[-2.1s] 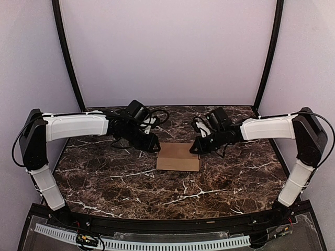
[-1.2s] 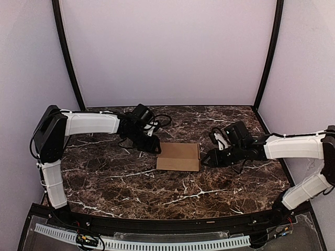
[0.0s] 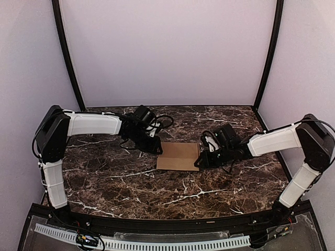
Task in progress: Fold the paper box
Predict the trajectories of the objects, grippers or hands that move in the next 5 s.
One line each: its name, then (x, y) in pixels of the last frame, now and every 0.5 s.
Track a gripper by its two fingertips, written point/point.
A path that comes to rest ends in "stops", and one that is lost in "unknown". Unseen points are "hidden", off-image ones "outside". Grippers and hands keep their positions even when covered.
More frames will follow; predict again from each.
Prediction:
brown cardboard box: (178, 156) (178, 157) (178, 157) (178, 158) (178, 158) (178, 158) (179, 158) (180, 158) (181, 158) (183, 161) (182, 169)
robot's left gripper: (157, 152)/(162, 153) (158, 152)/(162, 152) (158, 152)/(163, 153) (152, 147)/(161, 150) (160, 131)/(169, 135) (166, 136)/(172, 142) (172, 139)/(177, 146) (174, 140)/(179, 146) (177, 144)/(178, 146) (176, 148)/(177, 149) (169, 159)/(171, 159)
robot's right gripper: (195, 165)/(200, 165) (194, 166)/(198, 166) (195, 166)/(200, 166) (198, 153)/(207, 152) (203, 168)/(209, 167) (194, 181)/(198, 180) (184, 180)/(187, 180) (185, 179)/(187, 179) (189, 174)/(191, 175) (198, 179)/(199, 179) (202, 179)/(204, 179)

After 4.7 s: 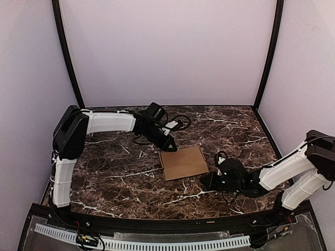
brown cardboard box: (184, 163) (182, 173) (182, 178) (182, 177) (182, 177) (183, 178) (185, 179) (186, 179) (184, 178) (183, 175) (183, 167)
robot's left gripper: (174, 152)/(175, 153) (167, 164)/(169, 164) (161, 168)/(167, 167) (162, 167)/(170, 168) (165, 168)/(172, 170) (167, 171)/(171, 172) (169, 172)/(170, 172) (170, 172)/(171, 172) (168, 172)/(168, 172) (165, 167)/(165, 167) (166, 166)/(166, 166)
robot's right gripper: (201, 179)/(203, 180) (203, 180)/(204, 180) (212, 183)/(214, 184) (216, 186)/(219, 186) (216, 187)/(218, 187) (215, 188)/(218, 188) (215, 188)/(218, 188) (214, 186)/(217, 186) (215, 182)/(217, 182) (215, 181)/(218, 181) (207, 179)/(209, 179)

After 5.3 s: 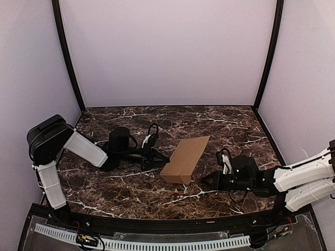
brown cardboard box: (185, 161) (188, 161) (182, 166) (177, 170) (178, 170) (177, 170) (174, 171) (169, 168) (167, 169) stops
robot's left gripper: (168, 161)/(168, 161) (172, 163)/(172, 163) (171, 171)/(172, 169) (166, 180)/(169, 177) (164, 173)/(168, 171) (168, 168)/(172, 167) (166, 171)/(170, 170) (160, 166)/(164, 165) (152, 167)/(157, 166) (150, 169)/(155, 168) (151, 164)/(156, 164)
robot's right gripper: (202, 180)/(202, 180) (194, 169)/(194, 169) (194, 169)/(194, 169) (194, 175)/(194, 175) (193, 177)/(193, 177) (185, 178)/(185, 178) (182, 179)/(182, 179) (177, 174)/(177, 174) (176, 174)/(176, 174) (185, 162)/(185, 161) (188, 150)/(188, 150)

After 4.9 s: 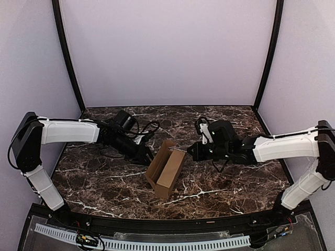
brown cardboard box: (166, 169) (167, 170) (167, 171) (162, 173) (159, 172) (158, 172) (160, 173) (163, 173) (165, 176) (165, 178) (165, 181)
robot's left gripper: (151, 164)/(156, 164) (152, 160)/(157, 159) (153, 160)/(157, 159) (153, 164)/(157, 163) (153, 164)/(157, 164) (153, 166)/(157, 166) (154, 168)/(158, 168) (159, 166)/(162, 167) (162, 168)/(164, 171) (164, 170)/(165, 172) (165, 173)/(166, 176)
robot's right gripper: (188, 150)/(188, 150) (189, 160)/(189, 160) (178, 177)/(178, 177) (169, 176)/(169, 176) (166, 175)/(166, 175) (166, 175)/(166, 175) (178, 162)/(179, 162) (191, 173)/(193, 164) (185, 189)/(183, 177) (177, 181)/(174, 170) (177, 183)/(175, 176)

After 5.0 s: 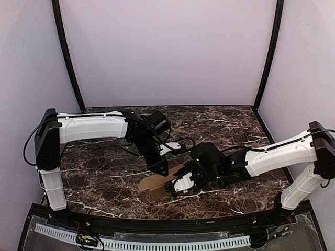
robot's left gripper: (165, 173)/(166, 176) (165, 175)/(166, 177) (155, 159)/(161, 166) (128, 162)/(138, 163) (133, 170)/(142, 165) (135, 162)/(144, 159) (133, 166)/(141, 167) (134, 164)/(142, 164) (131, 171)/(138, 173) (136, 174)/(144, 178) (135, 172)/(143, 177)
robot's right gripper: (178, 183)/(175, 175) (176, 181)/(176, 180) (176, 180)/(176, 179) (177, 179)/(177, 178) (175, 178)/(175, 178) (175, 182)/(174, 174) (175, 176)/(175, 163) (191, 151)/(197, 136) (197, 167)/(204, 156) (194, 173)/(198, 165) (193, 169)/(196, 162)

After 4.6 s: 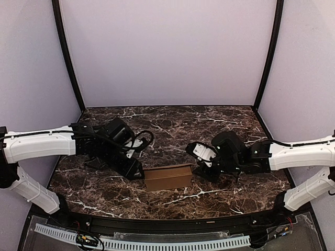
brown cardboard box: (168, 177) (168, 177) (168, 177) (168, 178) (168, 178) (170, 180) (171, 181) (170, 181) (170, 182) (172, 182) (173, 182)
robot's left gripper: (136, 173)/(144, 177) (136, 173)/(143, 177) (137, 174)/(144, 178) (139, 173)/(145, 177) (140, 174)/(144, 176) (143, 173)/(144, 174) (142, 174)/(142, 174) (143, 172)/(143, 173) (140, 158)/(149, 163) (144, 175)/(149, 177) (166, 186)/(166, 186)
robot's right gripper: (194, 172)/(198, 164) (193, 168)/(196, 162) (193, 167)/(195, 164) (193, 166)/(195, 162) (192, 164)/(193, 162) (193, 162)/(193, 162) (191, 161)/(191, 161) (192, 163)/(192, 163) (191, 164)/(191, 164) (194, 164)/(194, 164) (196, 165)/(197, 165)

